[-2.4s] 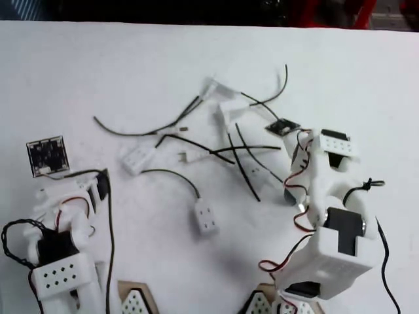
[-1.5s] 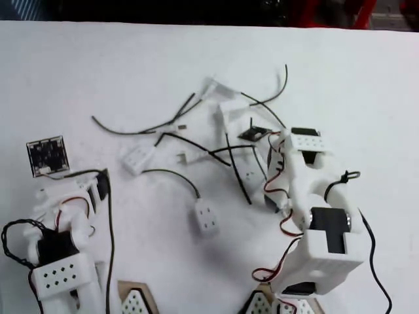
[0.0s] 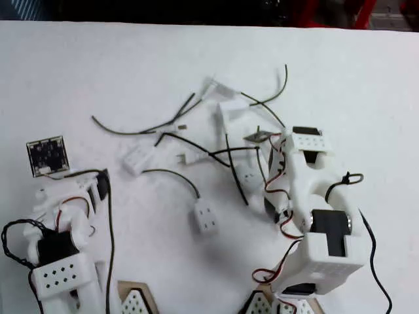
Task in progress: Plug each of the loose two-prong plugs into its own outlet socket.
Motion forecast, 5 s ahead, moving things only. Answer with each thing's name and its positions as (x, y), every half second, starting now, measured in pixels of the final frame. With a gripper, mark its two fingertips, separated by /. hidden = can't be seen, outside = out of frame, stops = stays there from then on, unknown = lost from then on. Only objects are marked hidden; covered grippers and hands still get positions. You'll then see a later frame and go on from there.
white two-prong plug with black cord: (270, 196) (250, 183) (230, 171) (231, 163) (235, 159) (235, 160) (235, 160) (235, 160) (235, 163) (227, 168) (204, 188)
white outlet socket with black cord: (139, 158) (139, 158) (139, 158) (139, 158) (138, 158) (137, 158) (138, 150) hidden (155, 198) stops
white two-prong plug with black cord: (170, 130) (170, 130) (170, 130) (170, 130) (170, 129) (170, 128) (164, 122) hidden (156, 145) (175, 150) (179, 151)
left gripper: (69, 173)/(106, 169) (83, 167)/(120, 166) (98, 161)/(135, 163) (108, 158)/(141, 166) (115, 155)/(143, 167) (118, 150)/(143, 161) (124, 152)/(141, 165) (146, 171)/(160, 184) (143, 190)/(161, 207) (134, 173)/(160, 185) (121, 166)/(153, 173)
right gripper: (270, 215)/(279, 205) (247, 196)/(257, 189) (225, 178)/(236, 173) (224, 166)/(236, 164) (227, 160)/(240, 160) (227, 162)/(240, 161) (227, 162)/(240, 162) (227, 162)/(240, 162) (227, 165)/(240, 164) (220, 170)/(232, 169) (198, 190)/(210, 186)

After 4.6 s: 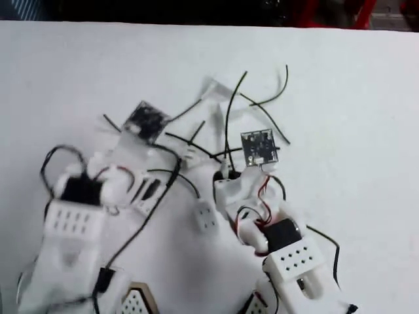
white two-prong plug with black cord: (225, 169) (198, 192) (183, 197) (170, 201) (169, 201) (161, 200) (151, 198) hidden hidden hidden hidden
left gripper: (132, 169)/(160, 181) (118, 166)/(151, 171) (128, 172)/(159, 181) (136, 179)/(167, 190) (129, 179)/(161, 188) (97, 174)/(133, 174) (70, 171)/(108, 164) (68, 171)/(106, 164) stops
right gripper: (218, 171)/(230, 170) (193, 195)/(205, 190) (177, 203)/(187, 197) (164, 210)/(174, 202) (162, 208)/(172, 201) (151, 202)/(163, 195) (140, 198)/(152, 192) (139, 202)/(150, 196) (139, 206)/(150, 199) (141, 208)/(152, 202) (143, 205)/(154, 199)

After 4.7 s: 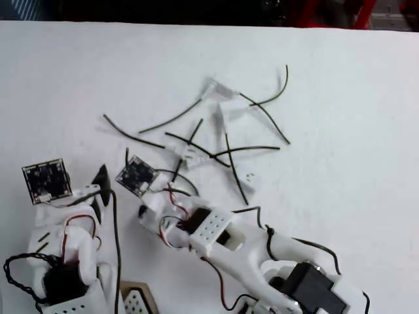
white two-prong plug with black cord: hidden hidden hidden (242, 126) hidden hidden hidden hidden (251, 122) stops
white outlet socket with black cord: (154, 201) (158, 201) hidden (238, 114) hidden hidden hidden hidden (266, 132) stops
white two-prong plug with black cord: (179, 151) (179, 151) (186, 137) (193, 128) stops
right gripper: (141, 209)/(153, 203) (144, 203)/(155, 196) (175, 161)/(188, 158) (228, 109)/(243, 110) (223, 118)/(242, 114) (219, 126)/(241, 118) (215, 134)/(240, 122) (191, 115)/(215, 104) (175, 120)/(196, 109) (176, 129)/(192, 116) (181, 133)/(192, 121)

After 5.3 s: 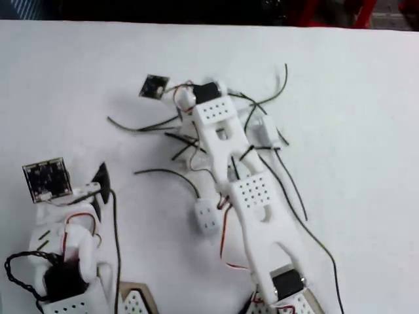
white two-prong plug with black cord: (190, 127) (190, 116) (200, 119) (223, 156) (231, 199) (227, 212) (225, 211) (220, 208) hidden hidden hidden
right gripper: (185, 133)/(191, 122) (183, 122)/(190, 111) (194, 124)/(200, 113) (219, 158)/(225, 149) (227, 201)/(234, 192) (221, 215)/(229, 207) (220, 215)/(228, 206) (216, 211)/(224, 203) (206, 203)/(215, 195) (196, 193)/(205, 185) (185, 183)/(195, 176)

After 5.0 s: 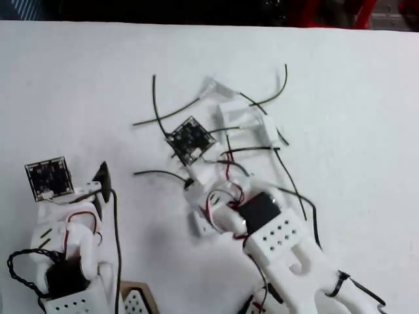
white two-prong plug with black cord: hidden hidden (181, 205) (208, 181) (274, 128) (278, 128) (284, 128) (291, 127) stops
white outlet socket with black cord: (205, 220) hidden hidden (205, 220) (205, 220) (205, 220) (198, 218) (192, 217) hidden hidden hidden
white two-prong plug with black cord: hidden hidden (194, 162) (194, 162) (194, 162) hidden hidden hidden hidden (192, 145) (192, 145)
left gripper: (67, 169)/(105, 161) (109, 166)/(142, 168) (150, 162)/(179, 175) (144, 158)/(172, 169) (145, 167)/(175, 179) (183, 195)/(209, 212) (186, 201)/(207, 216) (189, 207)/(206, 219) (174, 183)/(190, 194) (172, 172)/(187, 182) (173, 165)/(188, 174)
right gripper: (185, 183)/(195, 176) (179, 193)/(189, 183) (172, 203)/(183, 190) (195, 170)/(208, 165) (268, 128)/(279, 130) (274, 127)/(285, 130) (280, 126)/(292, 128) (287, 124)/(299, 127) stops

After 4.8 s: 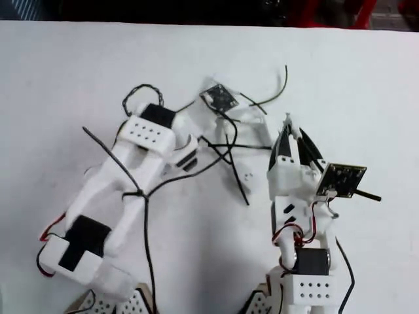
white two-prong plug with black cord: (291, 127) (291, 127) (289, 127) (285, 128) (219, 150) hidden hidden hidden hidden hidden hidden
left gripper: (175, 163)/(190, 172) (169, 168)/(185, 178) (165, 167)/(180, 176) (161, 157)/(176, 164) (96, 175)/(112, 178) (87, 184)/(103, 187) (80, 192)/(96, 194) stops
right gripper: (287, 124)/(299, 127) (287, 124)/(299, 127) (285, 124)/(297, 127) (280, 124)/(291, 126) (213, 151)/(225, 148) (187, 177)/(198, 171) (165, 196)/(175, 189) (163, 192)/(173, 185) (165, 193)/(175, 186) (166, 197)/(176, 190) (165, 198)/(175, 191)

